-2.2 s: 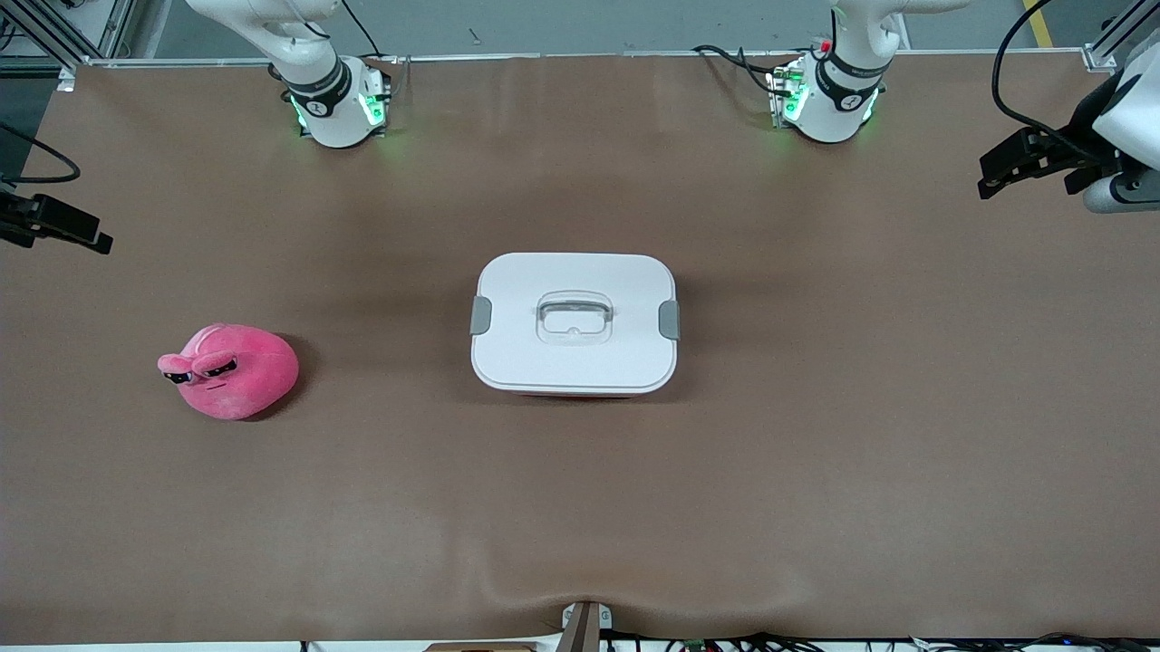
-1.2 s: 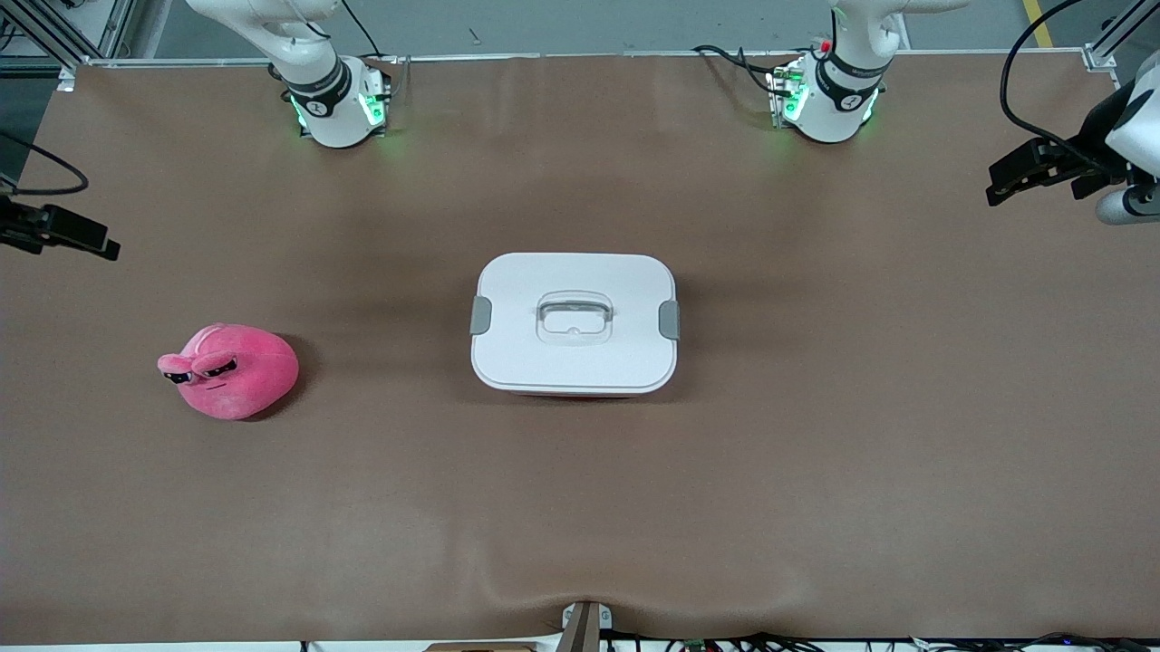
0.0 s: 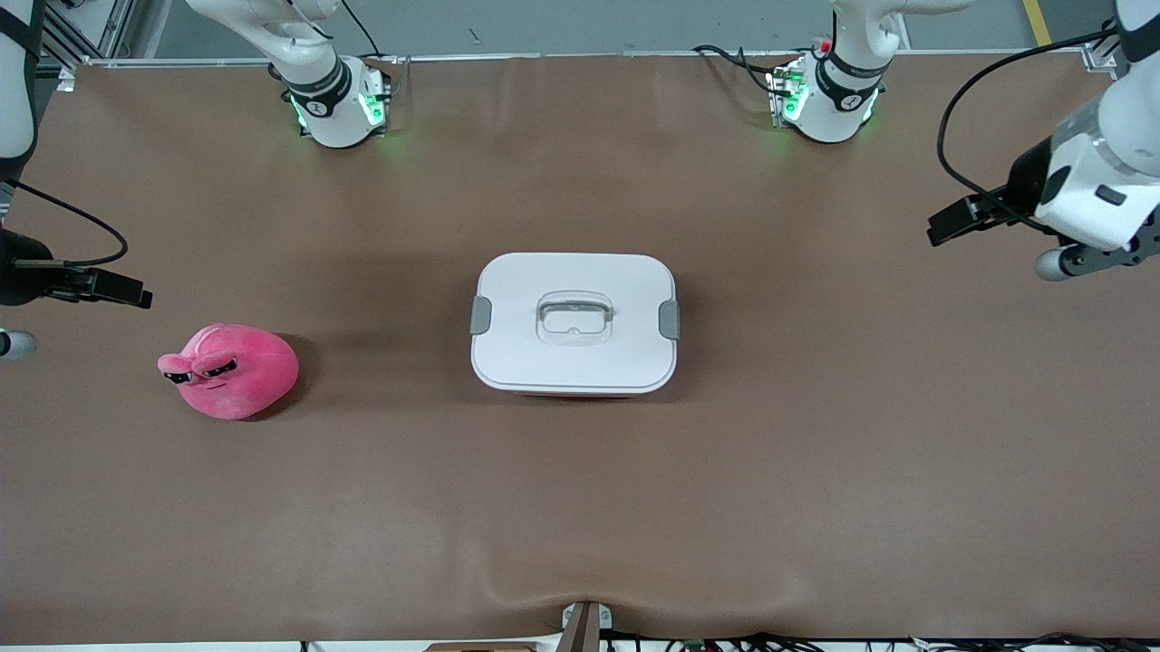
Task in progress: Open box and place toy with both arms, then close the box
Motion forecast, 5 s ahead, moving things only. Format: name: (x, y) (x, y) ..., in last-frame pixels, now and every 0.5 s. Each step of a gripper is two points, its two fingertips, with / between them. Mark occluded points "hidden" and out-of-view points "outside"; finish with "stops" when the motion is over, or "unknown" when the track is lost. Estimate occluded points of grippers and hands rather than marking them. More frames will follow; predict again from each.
pink plush toy: (234, 371) (234, 371) (234, 371) (234, 371) (234, 371) (234, 371) (234, 374) (232, 384) (231, 393) (224, 402) (207, 405)
robot's left gripper: (934, 239)/(1003, 220) (872, 254)/(932, 225) (839, 269)/(893, 233) (776, 272)/(824, 230) (717, 272)/(755, 223) (663, 276)/(690, 221) (628, 284)/(646, 228) (602, 296)/(611, 241) (586, 313)/(587, 258) (582, 321)/(582, 268) (581, 325)/(583, 273)
robot's right gripper: (80, 295)/(146, 300) (111, 306)/(175, 310) (132, 333)/(193, 315) (145, 367)/(196, 327) (162, 392)/(191, 339) (196, 392)/(211, 340) (209, 391)/(220, 351) (220, 379)/(222, 369) (214, 382)/(216, 375) (184, 400)/(188, 393) (164, 401)/(170, 395)

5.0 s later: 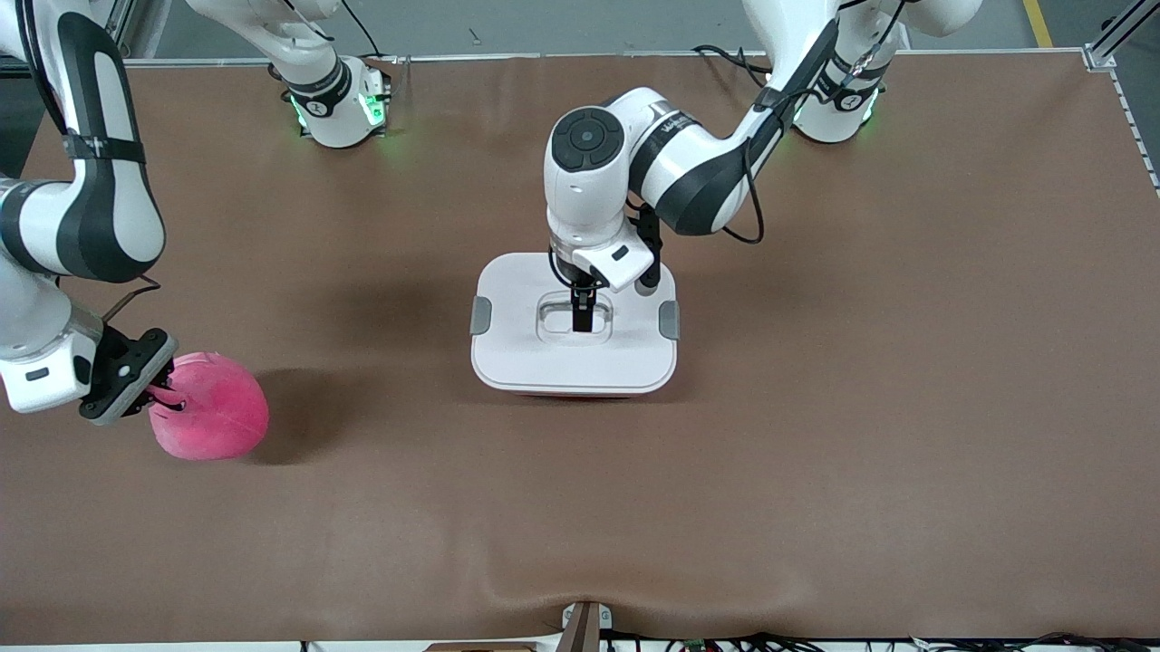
pink plush toy: (207, 406) (214, 389) (225, 380) (244, 373) (256, 368) (266, 364) (270, 362) (275, 356) (305, 347) (349, 337) (400, 324)
white box lid with handle: (575, 322) (575, 322) (575, 322) (575, 322) (575, 322) (575, 322) (575, 322) (573, 322) (576, 325) (587, 330) (628, 345)
robot's left gripper: (581, 325)/(583, 273) (572, 329)/(575, 280) (571, 330)/(576, 284) (575, 328)/(578, 294) (576, 323)/(577, 302) (576, 315)/(577, 311) (576, 315)/(576, 312) (575, 316)/(575, 312) (573, 315)/(573, 311) (590, 323)/(590, 319) (629, 336)/(628, 332)
robot's right gripper: (165, 402)/(171, 395) (170, 387)/(176, 382) (182, 376)/(190, 371) (199, 367)/(206, 364) (220, 360)/(227, 358) (223, 358)/(230, 356) (223, 357)/(231, 355) (228, 351)/(236, 348) (259, 342)/(266, 340) (310, 332)/(317, 330) (370, 314)/(377, 313)

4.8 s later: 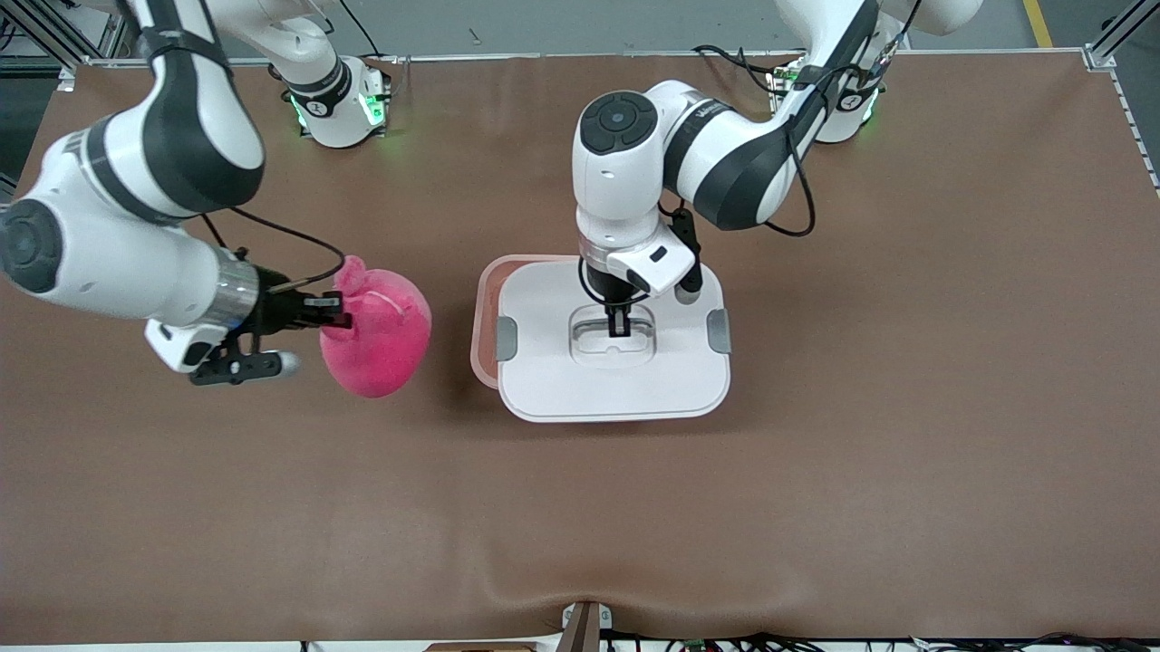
pink plush toy: (375, 330) (451, 311) (520, 301) (527, 306) (533, 317) (537, 327) (540, 333) (566, 333) (593, 333) (600, 335) (575, 333)
white box lid with handle: (613, 340) (659, 353) (693, 362) (714, 368) (731, 368) (746, 366) (763, 369) (765, 368) stops
robot's left gripper: (614, 331)/(614, 327) (661, 345)/(661, 341) (696, 355)/(696, 350) (721, 360)/(721, 355) (734, 361)/(734, 357) (749, 361)/(749, 356) (768, 362)/(767, 358) (772, 359)/(772, 354) stops
robot's right gripper: (341, 322)/(348, 321) (422, 300)/(429, 299) (489, 289)/(497, 289) (510, 293)/(517, 293) (514, 307)/(522, 306) (520, 324)/(526, 324) (522, 332)/(528, 332) (560, 328)/(567, 328) (610, 333)/(617, 333) (629, 339)/(636, 339) (599, 351)/(637, 353)

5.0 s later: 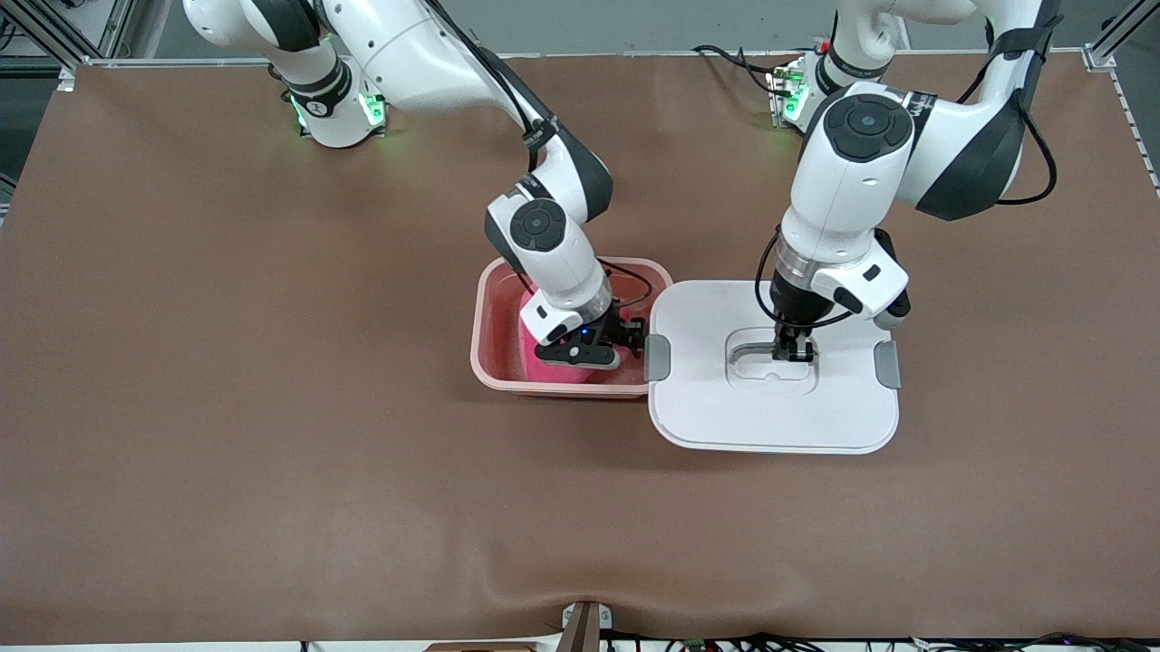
white box lid with handle: (774, 366) (774, 366) (753, 359) (709, 343) (650, 330) (616, 321) (612, 323) (602, 324) (573, 326) stops
robot's left gripper: (779, 358)/(778, 354) (779, 358)/(778, 354) (768, 354)/(767, 350) (718, 335)/(717, 331) (655, 321)/(654, 317) (621, 313)/(621, 310) (618, 316)/(618, 312) (609, 316)/(609, 312) (576, 315)/(575, 312) stops
robot's right gripper: (595, 351)/(636, 354) (544, 357)/(597, 364) (409, 377)/(464, 389) (281, 376)/(334, 382) (170, 343)/(223, 343) (124, 307)/(184, 303) (122, 280)/(181, 279) (76, 256)/(143, 255) (22, 242)/(98, 242) stops

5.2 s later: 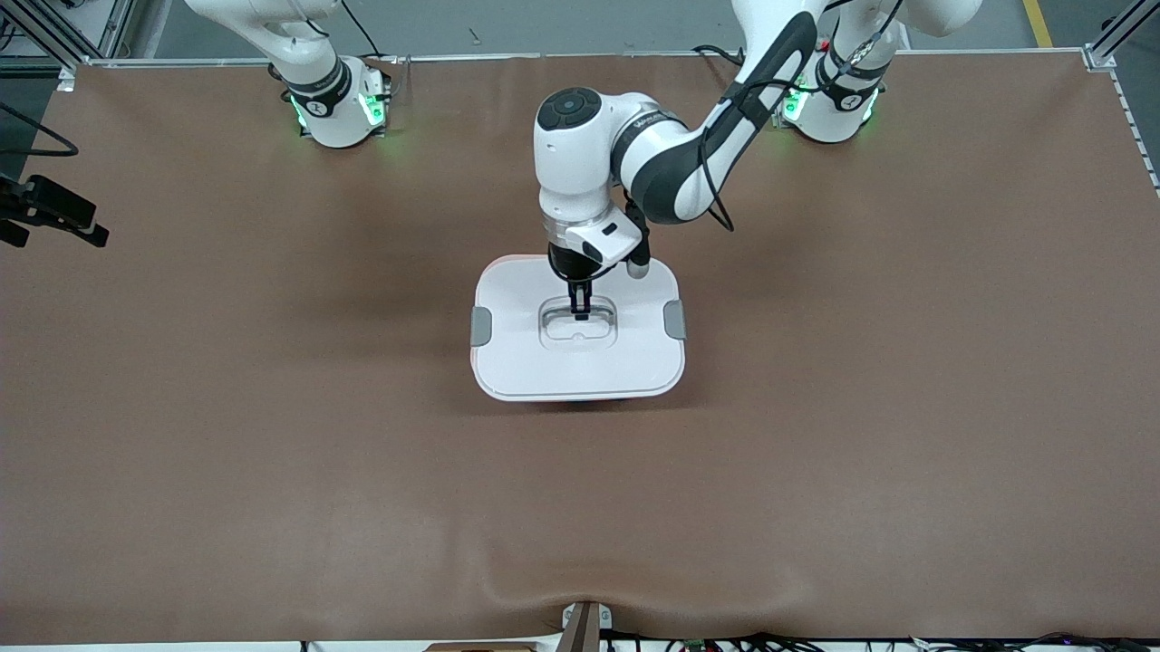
robot's left gripper: (580, 318)/(580, 315) (575, 313)/(575, 310) (577, 314)/(577, 311) (576, 313)/(577, 310) (576, 311)/(576, 308) (576, 312)/(576, 308) (576, 313)/(576, 309) (576, 313)/(576, 309) (573, 323)/(577, 293) (579, 324)/(587, 282) (611, 332)/(621, 286)

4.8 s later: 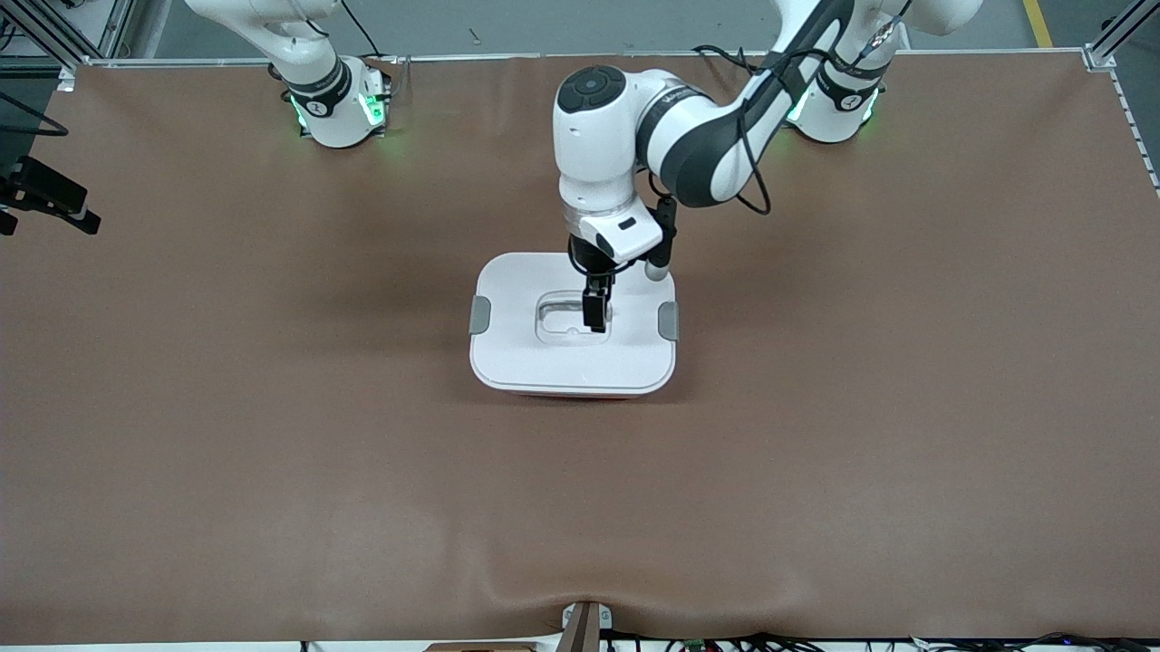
robot's left gripper: (597, 330)/(606, 285) (631, 332)/(644, 284) (678, 346)/(695, 295) (706, 342)/(731, 291) (770, 352)/(803, 302) (842, 352)/(884, 308) (891, 339)/(935, 300) (987, 273)/(1046, 249) (1014, 218)/(1081, 203) (1008, 181)/(1089, 172) (998, 183)/(1077, 175)

